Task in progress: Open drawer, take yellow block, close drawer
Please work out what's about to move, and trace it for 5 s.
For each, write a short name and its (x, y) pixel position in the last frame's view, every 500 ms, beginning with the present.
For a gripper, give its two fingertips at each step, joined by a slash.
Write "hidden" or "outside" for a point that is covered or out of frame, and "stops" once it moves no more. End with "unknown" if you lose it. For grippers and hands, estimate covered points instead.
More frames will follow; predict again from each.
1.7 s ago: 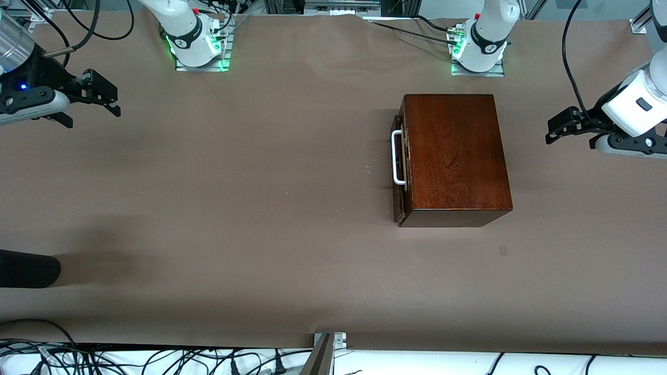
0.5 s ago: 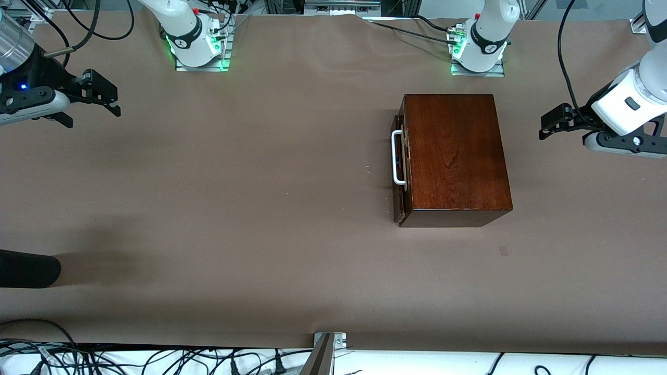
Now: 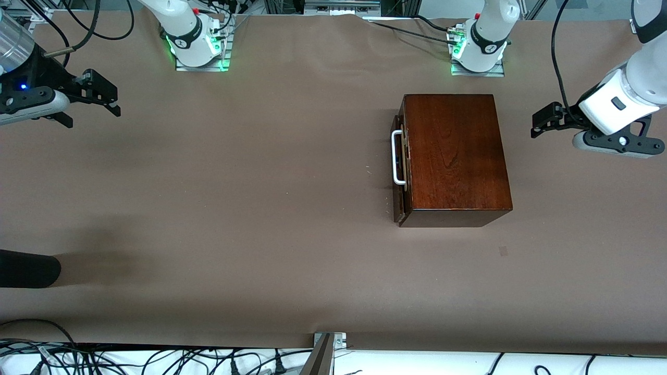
wooden drawer with white handle: (444, 158) (444, 158) (444, 158) (444, 158) (444, 158) (444, 158) (444, 158) (443, 158) (437, 158) (426, 158) (415, 158)
robot's left gripper: (536, 131)/(576, 137) (530, 129)/(570, 136) (471, 122)/(511, 127) (413, 126)/(451, 125) (374, 135)/(407, 135) (363, 144)/(393, 146) (367, 149)/(397, 151) (367, 150)/(395, 150) (357, 153)/(385, 151) (346, 152)/(374, 150) (333, 151)/(362, 150)

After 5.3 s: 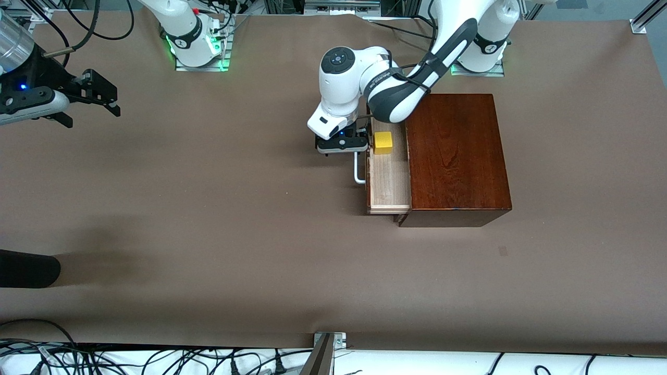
robot's left gripper: (325, 151)/(354, 150) (313, 145)/(343, 144) (332, 136)/(365, 133) (399, 131)/(437, 129) (478, 134)/(519, 140) (549, 137)/(590, 147) (553, 136)/(594, 145) (553, 136)/(594, 145) (552, 136)/(593, 145) (551, 136)/(592, 145) (542, 131)/(582, 141)
robot's right gripper: (73, 124)/(117, 114) (73, 124)/(117, 114) (73, 124)/(117, 114) (79, 125)/(123, 114) (133, 129)/(173, 113) (238, 125)/(265, 99) (331, 132)/(346, 103) (368, 156)/(373, 128) (372, 155)/(373, 129) (373, 155)/(372, 131) (373, 156)/(372, 142)

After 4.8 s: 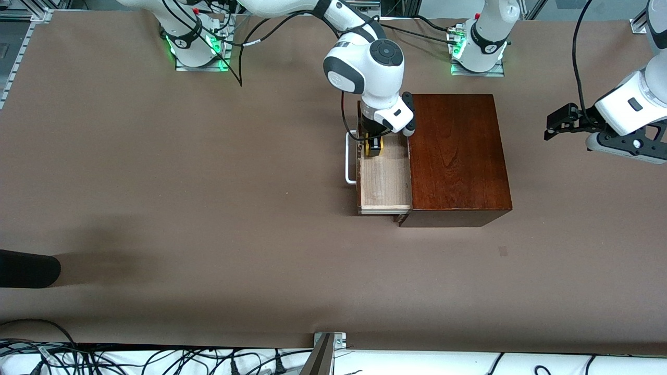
wooden drawer with white handle: (397, 158) (397, 158) (397, 158) (397, 158) (397, 158) (409, 158) (427, 158) (439, 158) stops
yellow block: (374, 143) (372, 140) (292, 161) (212, 189) (176, 195) (179, 188) (187, 183) (193, 179) stops
robot's left gripper: (549, 134)/(590, 144) (538, 129)/(577, 141) (497, 118)/(523, 145) (403, 93)/(418, 127) (349, 113)/(355, 145) (340, 131)/(336, 157) (366, 130)/(364, 159) (388, 133)/(388, 161) (392, 134)/(392, 163) (395, 130)/(401, 162) (489, 149)/(513, 180)
robot's right gripper: (372, 156)/(371, 140) (370, 151)/(370, 136) (295, 167)/(303, 148) (180, 202)/(197, 186) (160, 201)/(177, 191) (175, 184)/(191, 180) (182, 180)/(198, 178) (185, 181)/(201, 179) (155, 180)/(185, 175) (107, 157)/(147, 151) (106, 149)/(147, 142)

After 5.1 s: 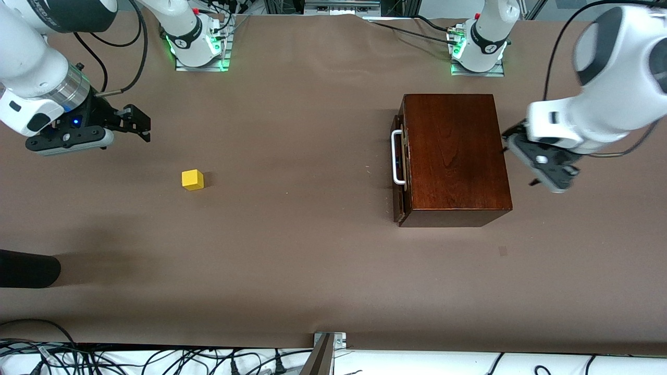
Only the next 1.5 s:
robot's left gripper: (508, 153)/(536, 183) (552, 146)/(593, 157) (568, 123)/(611, 127) (566, 122)/(609, 126)

